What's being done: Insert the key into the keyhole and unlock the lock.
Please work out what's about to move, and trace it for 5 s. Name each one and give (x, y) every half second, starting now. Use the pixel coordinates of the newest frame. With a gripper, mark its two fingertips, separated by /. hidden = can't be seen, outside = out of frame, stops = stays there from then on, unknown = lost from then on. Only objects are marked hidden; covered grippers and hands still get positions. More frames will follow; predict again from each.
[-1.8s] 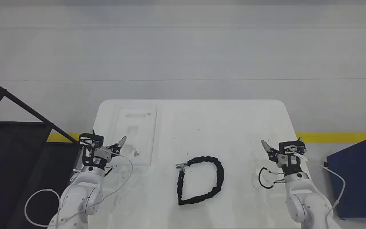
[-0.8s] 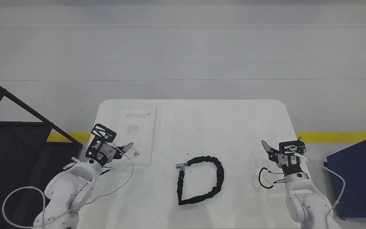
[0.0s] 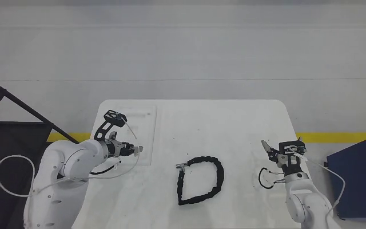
small silver key: (136, 153) (136, 153) (136, 153) (136, 153) (136, 153) (135, 152) (129, 143) (146, 149) (153, 159) (154, 160) (150, 165)
left gripper: (142, 149)/(116, 132) (143, 152)/(117, 137) (142, 154)/(124, 143) (141, 155)/(131, 148) (140, 156)/(136, 152) (137, 152)/(135, 151) (129, 143)/(128, 143) (142, 150)/(141, 149) (150, 159)/(149, 159) (151, 161)/(150, 160) (146, 166)/(145, 165)

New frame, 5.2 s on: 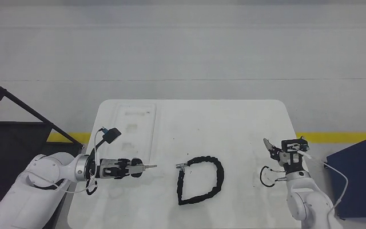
right gripper: (264, 139)/(302, 136) (227, 134)/(251, 112) (203, 138)/(216, 107) (201, 142)/(210, 107) (192, 162)/(182, 127) (188, 180)/(179, 150) (196, 169)/(188, 151) (192, 166)/(190, 158) (191, 166)/(189, 160) (190, 165)/(188, 161) (191, 163)/(189, 159)

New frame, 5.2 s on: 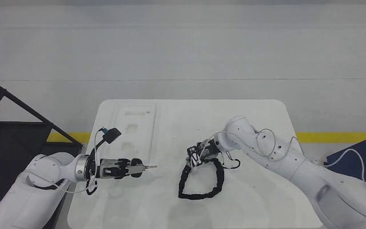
black chain lock with silver cylinder: (201, 178) (197, 181) (191, 180) (186, 181) (185, 187) (189, 191) (186, 190) (187, 189) (188, 184) (185, 186) (187, 188)
right gripper: (192, 162)/(190, 158) (186, 164)/(186, 161) (186, 167)/(186, 163) (185, 170)/(185, 167) (185, 180)/(185, 176) (189, 183)/(188, 179) (188, 182)/(188, 177) (188, 180)/(188, 175) (188, 177)/(188, 172) (187, 175)/(187, 171) (189, 177)/(189, 173)

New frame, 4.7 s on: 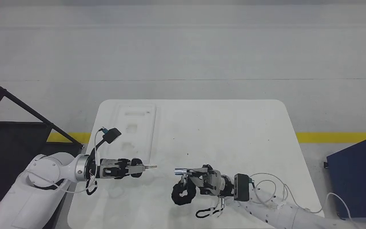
small silver key: (148, 167) (148, 167) (161, 172) (164, 181) (166, 191) (165, 188) (164, 185) (165, 182) (167, 180) (169, 180) (171, 180)
left gripper: (144, 168)/(142, 167) (144, 168)/(142, 167) (157, 174)/(156, 172) (160, 183)/(158, 180) (162, 192)/(161, 188) (161, 189)/(160, 186) (160, 187)/(160, 184) (162, 183)/(161, 181) (164, 181)/(163, 179) (165, 181)/(164, 179) (167, 181)/(166, 179)

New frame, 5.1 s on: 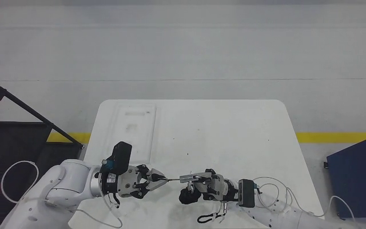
left gripper: (168, 181)/(166, 179) (171, 181)/(170, 178) (172, 181)/(172, 178) (172, 182)/(172, 179) (174, 183)/(173, 179) (177, 185)/(177, 175) (175, 194)/(174, 168) (167, 205)/(167, 161) (172, 200)/(172, 163) (179, 189)/(179, 169) (177, 183)/(177, 174)

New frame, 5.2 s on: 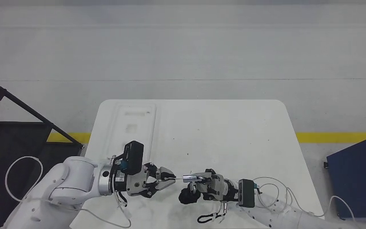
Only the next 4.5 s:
left gripper: (176, 181)/(176, 177) (177, 177)/(177, 174) (179, 176)/(175, 163) (169, 185)/(170, 166) (158, 188)/(167, 171) (157, 157)/(170, 169) (155, 142)/(166, 173) (164, 137)/(167, 179) (174, 154)/(172, 181) (176, 170)/(174, 180)

